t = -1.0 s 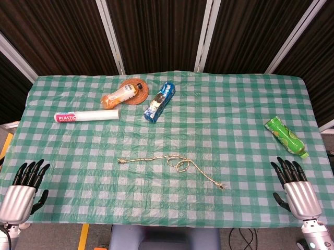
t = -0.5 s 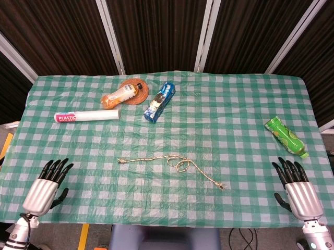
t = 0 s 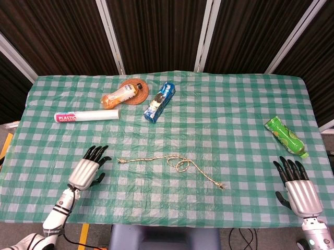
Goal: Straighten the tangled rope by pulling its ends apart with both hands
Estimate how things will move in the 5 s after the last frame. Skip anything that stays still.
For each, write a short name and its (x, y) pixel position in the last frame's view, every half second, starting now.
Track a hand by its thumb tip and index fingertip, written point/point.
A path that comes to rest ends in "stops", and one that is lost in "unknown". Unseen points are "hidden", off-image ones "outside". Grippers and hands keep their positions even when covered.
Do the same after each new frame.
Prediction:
beige twisted rope: (173, 165) (173, 165) (173, 165) (173, 165) (173, 165) (172, 166) (170, 166) (168, 166) stops
left hand: (104, 173)/(111, 159) (116, 167)/(121, 158) (123, 165)/(126, 158) (123, 162)/(124, 159) (122, 162)/(124, 159) (121, 163)/(122, 160) (117, 165)/(119, 162) (114, 167)/(115, 163) (112, 167)/(113, 164) stops
right hand: (277, 192)/(274, 161) (278, 192)/(276, 161) (280, 191)/(279, 160) (281, 191)/(280, 160) (281, 191)/(279, 160) (280, 192)/(278, 161) (266, 189)/(261, 163) (241, 187)/(235, 171) (220, 184)/(216, 176) (214, 182)/(212, 178) (214, 182)/(212, 179)

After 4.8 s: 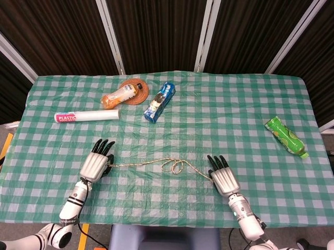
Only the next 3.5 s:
beige twisted rope: (166, 167) (166, 167) (166, 166) (170, 164) (176, 163) (180, 162) (178, 167) (178, 167)
left hand: (111, 167)/(112, 164) (110, 166)/(112, 163) (103, 162)/(104, 159) (88, 158)/(89, 155) (84, 158)/(84, 155) (81, 158)/(82, 155) (85, 163)/(87, 156) (85, 167)/(90, 145)
right hand: (213, 182)/(211, 179) (214, 183)/(213, 179) (226, 174)/(225, 170) (252, 164)/(252, 160) (267, 166)/(267, 163) (279, 168)/(278, 164) (278, 171)/(275, 160) (280, 171)/(277, 152)

